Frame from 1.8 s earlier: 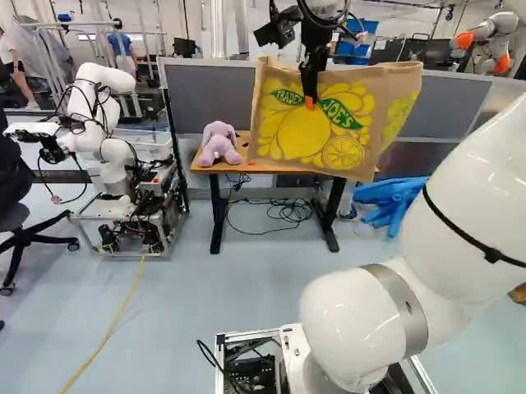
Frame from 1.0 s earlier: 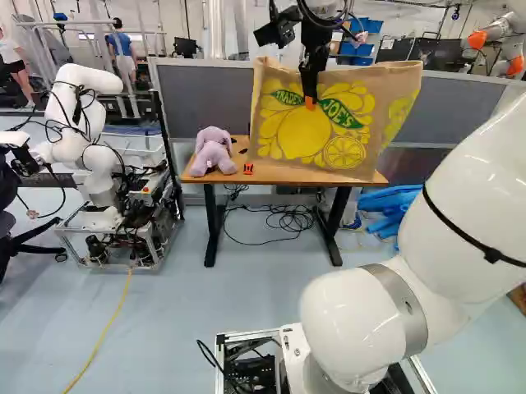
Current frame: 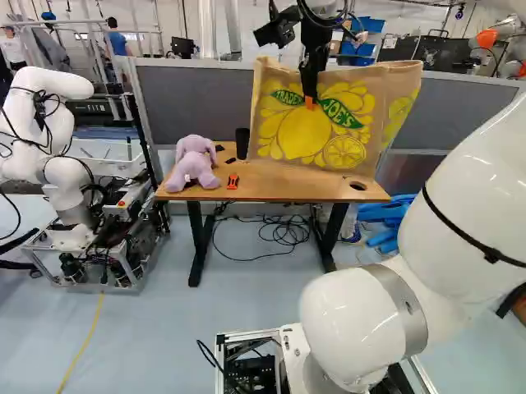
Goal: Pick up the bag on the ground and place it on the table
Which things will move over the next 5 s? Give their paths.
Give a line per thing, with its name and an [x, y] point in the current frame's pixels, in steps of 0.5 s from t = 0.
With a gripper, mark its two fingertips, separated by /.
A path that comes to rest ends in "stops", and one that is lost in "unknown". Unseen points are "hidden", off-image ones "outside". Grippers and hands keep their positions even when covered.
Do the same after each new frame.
Trader Joe's lemon tote bag: [330, 117] [330, 117] [330, 117] [330, 117] [327, 122] [324, 132] [320, 142] [313, 152] [307, 156] stops
robot's right gripper: [310, 108]/[311, 107] [310, 108]/[311, 107] [310, 108]/[311, 107] [310, 107]/[311, 107] [308, 115]/[309, 114] [307, 125]/[308, 124] [303, 135]/[304, 135] [299, 144]/[299, 144] [293, 146]/[294, 145] stops

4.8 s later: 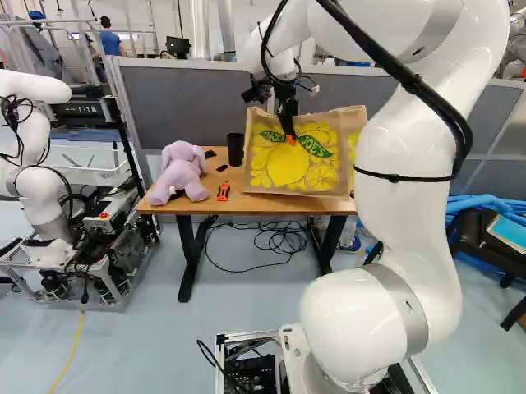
Trader Joe's lemon tote bag: [305, 154] [305, 158] [306, 162] [306, 164] [307, 164] [307, 164] [307, 164] [306, 162] [302, 155] [298, 148] [294, 142]
robot's right gripper: [292, 144]/[293, 143] [291, 146]/[298, 139] [287, 144]/[304, 126] [288, 135]/[306, 117] [289, 125]/[308, 106] [290, 119]/[309, 99] stops

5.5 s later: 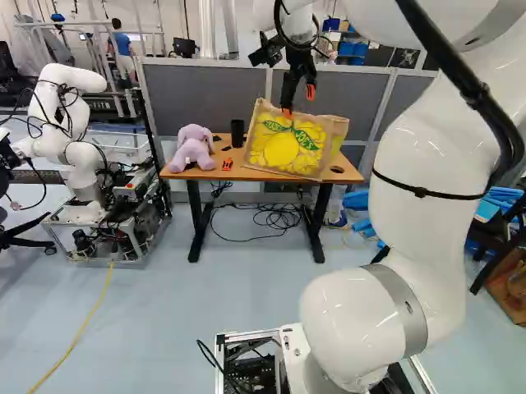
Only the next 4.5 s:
robot's right gripper: [290, 119]/[309, 100] [288, 122]/[307, 103] [283, 128]/[304, 108] [277, 136]/[299, 117] [270, 145]/[295, 127] [265, 154]/[293, 140] [264, 162]/[294, 151] [265, 168]/[298, 161] [268, 172]/[302, 168] [271, 175]/[306, 173]

